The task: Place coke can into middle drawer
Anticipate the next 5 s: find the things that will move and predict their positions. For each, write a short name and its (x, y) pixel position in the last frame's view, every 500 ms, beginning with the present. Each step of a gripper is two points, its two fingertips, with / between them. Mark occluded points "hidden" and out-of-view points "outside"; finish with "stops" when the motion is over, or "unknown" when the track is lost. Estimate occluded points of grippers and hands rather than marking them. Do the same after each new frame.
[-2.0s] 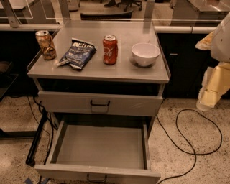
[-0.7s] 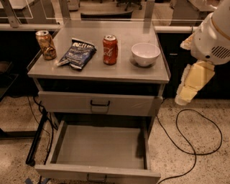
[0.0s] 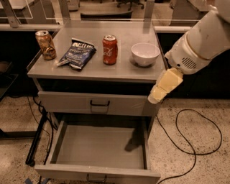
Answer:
robot gripper: (152, 100)/(166, 55) (143, 96)/(158, 57) (129, 91)/(146, 55) (115, 86)/(133, 52) (111, 85)/(130, 52) (102, 79)/(121, 49) (100, 77)/(119, 48) (99, 75)/(116, 47) (102, 70)/(118, 45) (101, 70)/(116, 45) (100, 70)/(115, 45)

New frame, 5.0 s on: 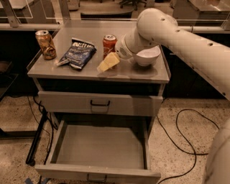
red coke can: (110, 50) (107, 49) (104, 50) (101, 51) (100, 50) (98, 50) (98, 46) (100, 48) (103, 51) (106, 55) (109, 58)
robot gripper: (100, 70)/(115, 45) (95, 68)/(110, 43) (96, 65)/(107, 44) (98, 62)/(104, 46) (99, 60)/(102, 46) (100, 58)/(101, 47) (101, 54)/(101, 43) (102, 57)/(103, 45) (107, 62)/(107, 49) (110, 65)/(110, 52) (112, 69)/(113, 55)

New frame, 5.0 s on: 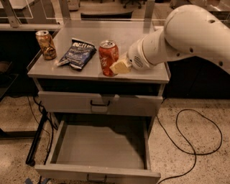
red coke can: (109, 58) (114, 69) (117, 85) (115, 93) (110, 114) (108, 116) (102, 125) (102, 130) (101, 133) (103, 138) (102, 143)
robot gripper: (112, 69)/(113, 55) (117, 79)/(118, 65) (121, 95)/(122, 81) (119, 103)/(120, 89) (114, 123)/(114, 109) (112, 125)/(112, 112) (105, 133)/(106, 121) (104, 137)/(105, 126) (103, 140)/(104, 129) (104, 144)/(106, 134) (103, 148)/(105, 139)

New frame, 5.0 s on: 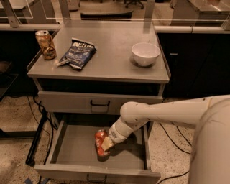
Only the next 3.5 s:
red coke can: (102, 143) (101, 147) (100, 150) (100, 153) (100, 155) (102, 156) stops
robot gripper: (103, 148)/(105, 139) (102, 151)/(104, 143) (101, 153)/(103, 146) (101, 156)/(104, 148) (101, 158)/(104, 151) (103, 159)/(106, 151) stops

